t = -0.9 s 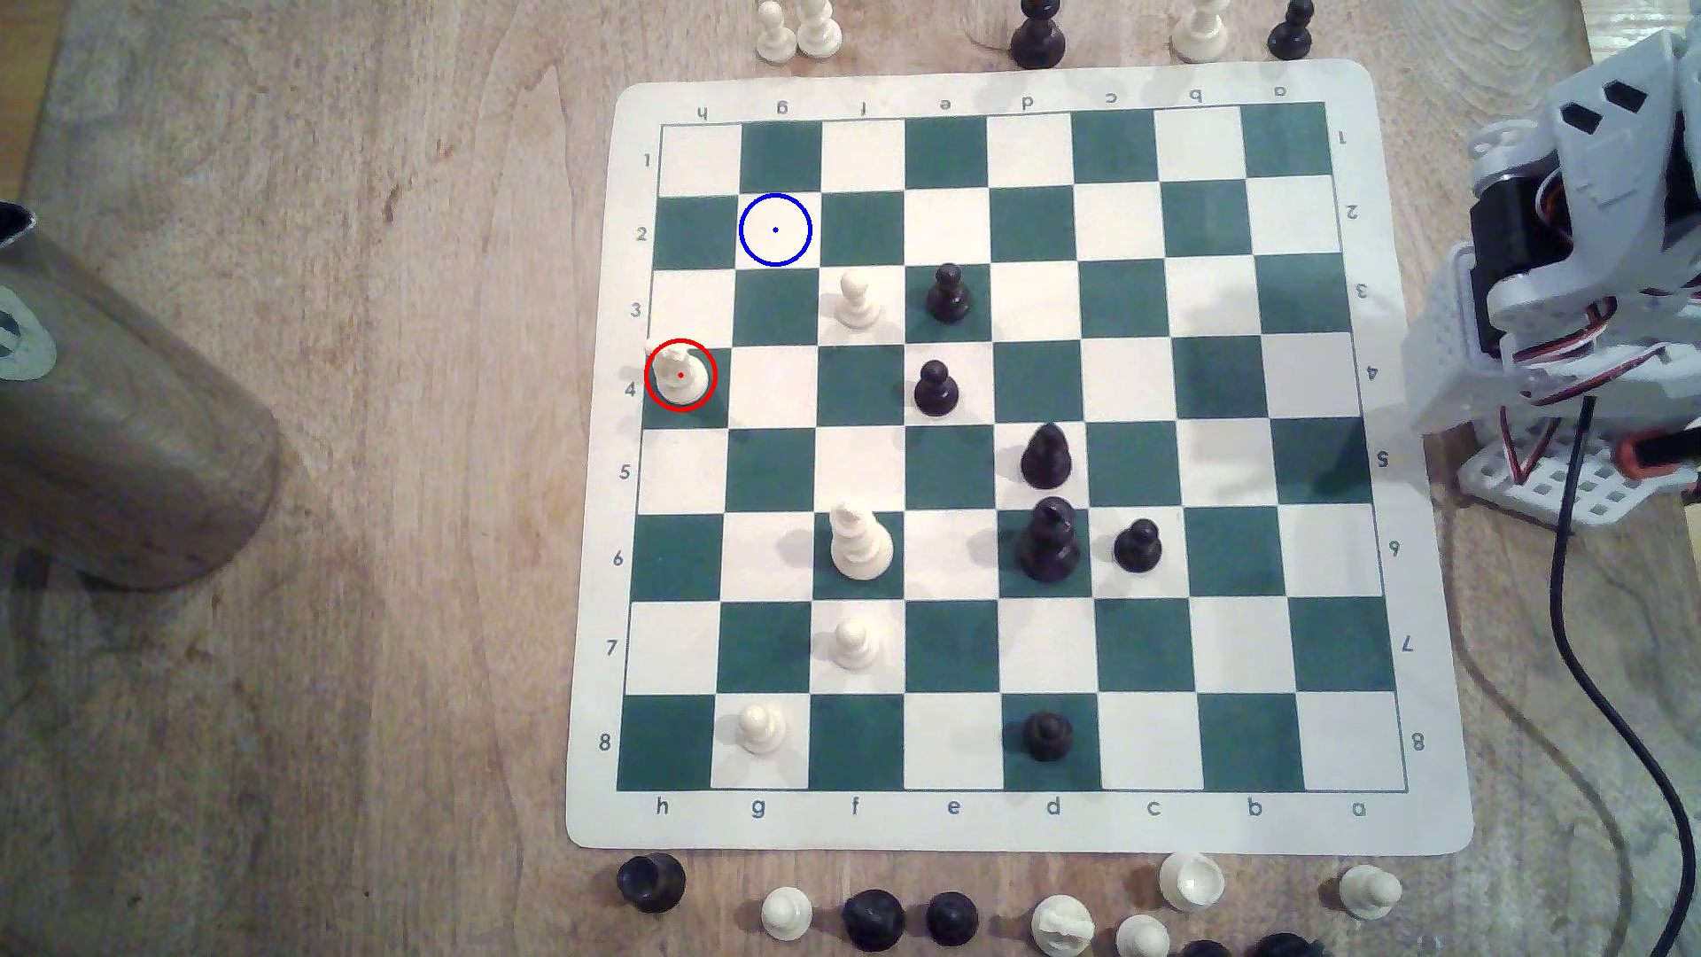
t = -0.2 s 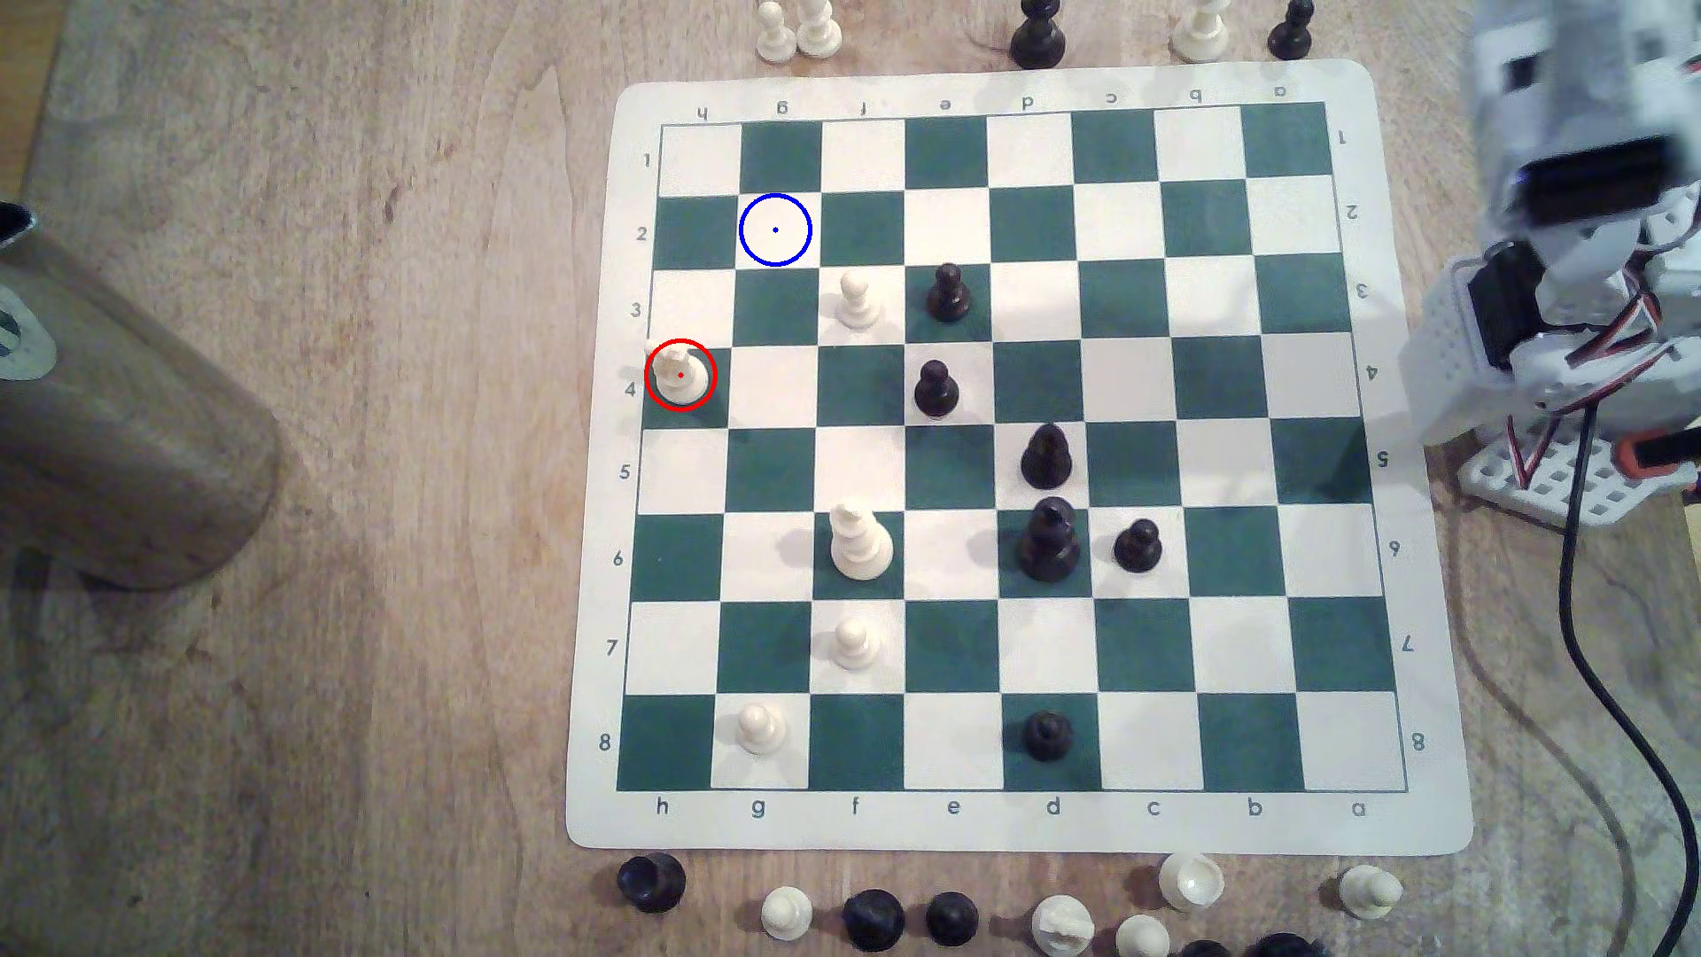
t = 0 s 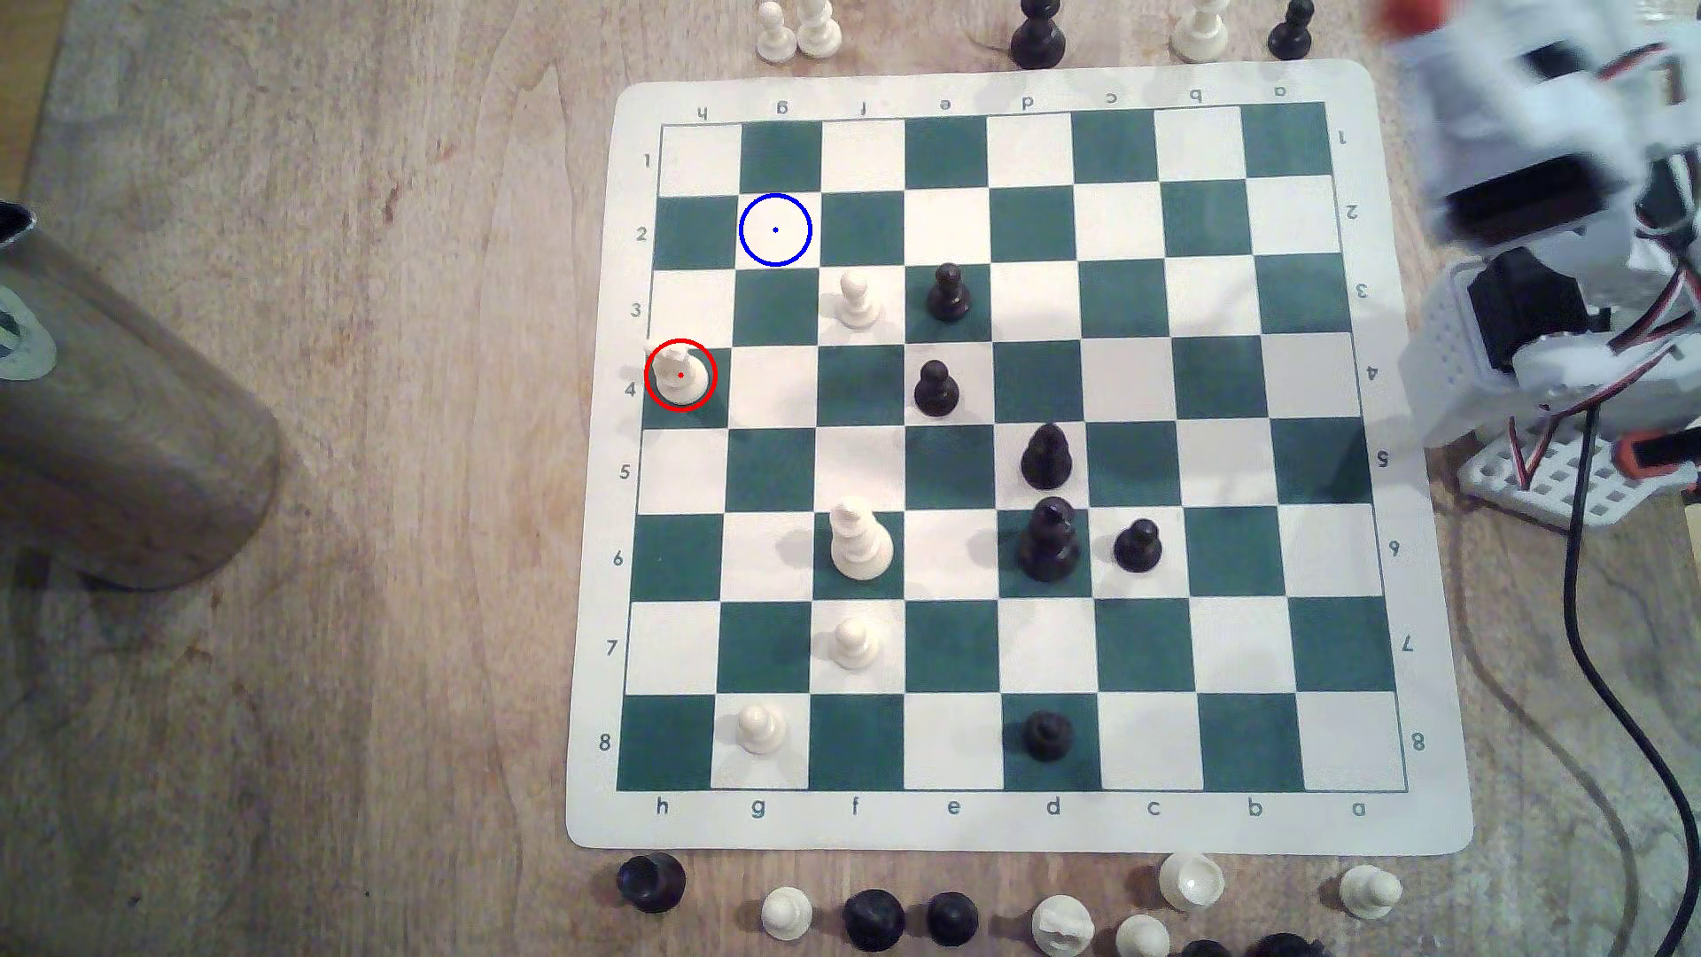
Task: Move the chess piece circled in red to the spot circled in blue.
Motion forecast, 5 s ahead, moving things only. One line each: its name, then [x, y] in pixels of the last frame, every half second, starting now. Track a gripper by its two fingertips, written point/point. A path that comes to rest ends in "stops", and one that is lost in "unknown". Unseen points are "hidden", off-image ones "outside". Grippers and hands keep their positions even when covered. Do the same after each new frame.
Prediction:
white chess piece: [680, 375] [680, 375] [680, 375] [680, 375] [680, 375] [680, 375] [680, 375] [680, 375] [680, 373] [680, 371] [674, 324]
gripper: outside [1003, 179]/[1004, 195] [897, 276]/[905, 329] [763, 295]/[763, 343] [703, 287]/[698, 335] [688, 302]/[680, 352] [669, 320]/[662, 368] [649, 339]/[642, 383] [667, 351]/[662, 389] [665, 353]/[663, 360] [632, 322]/[630, 328]

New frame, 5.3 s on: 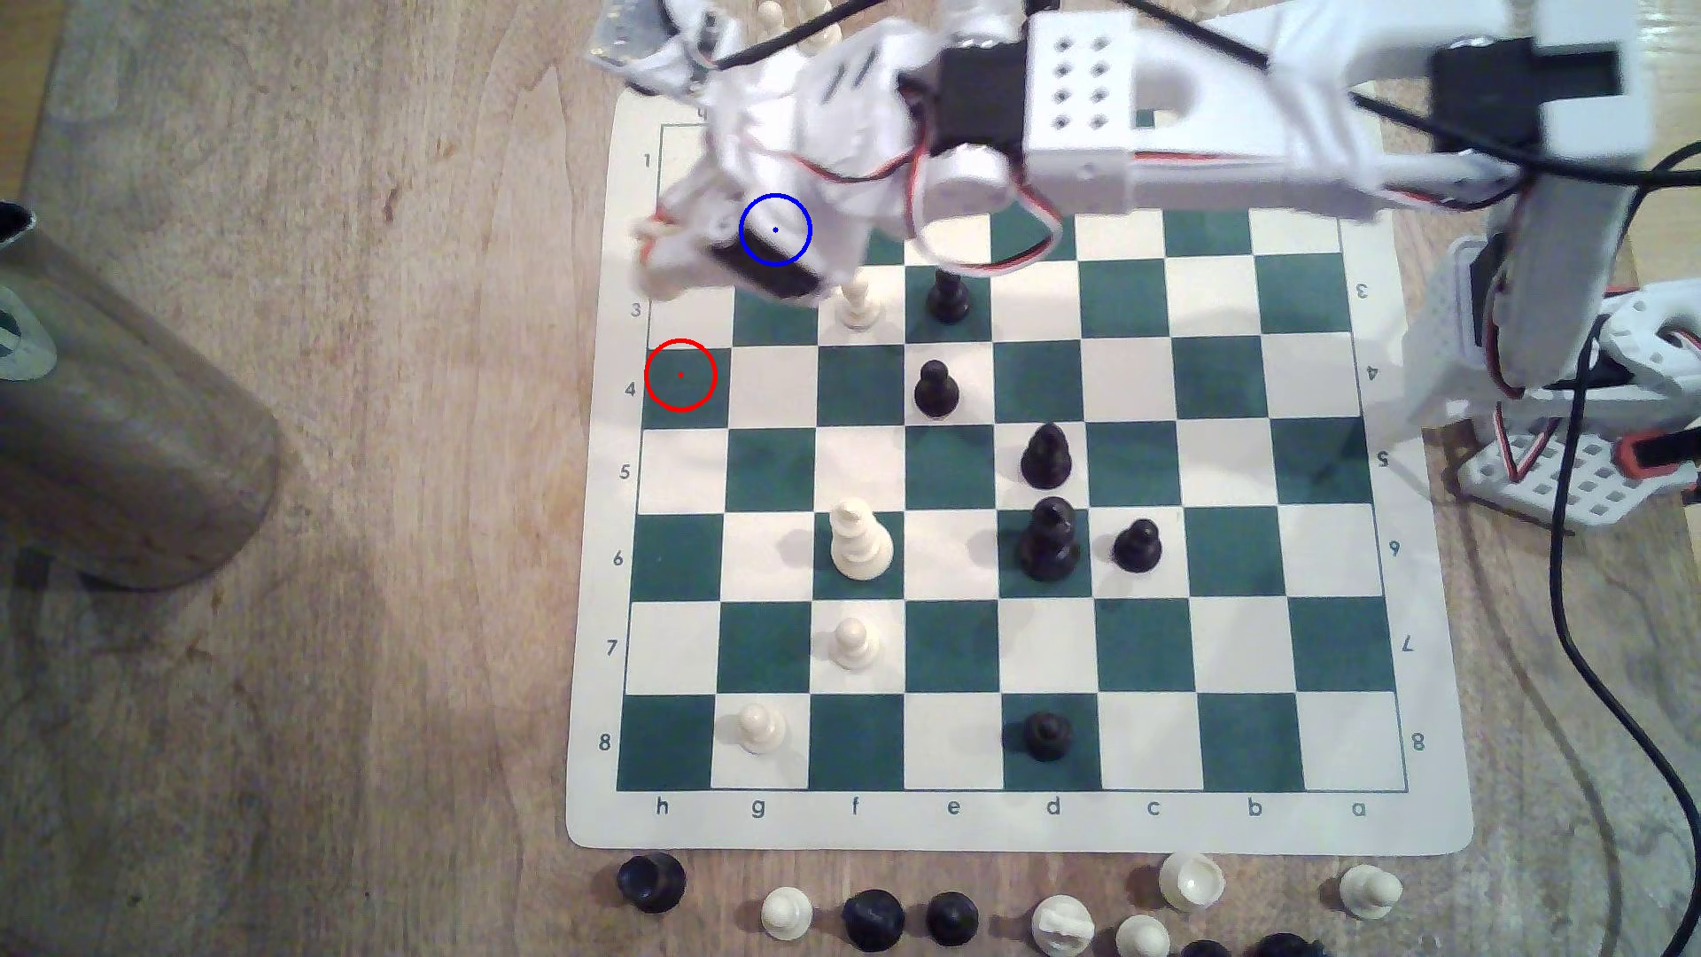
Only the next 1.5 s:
white chess piece: [664, 255] [773, 199] [773, 211] [773, 215]
gripper: [647, 242]/[646, 250] [742, 159]/[740, 166] [757, 194]/[755, 201] [760, 189]/[759, 195]

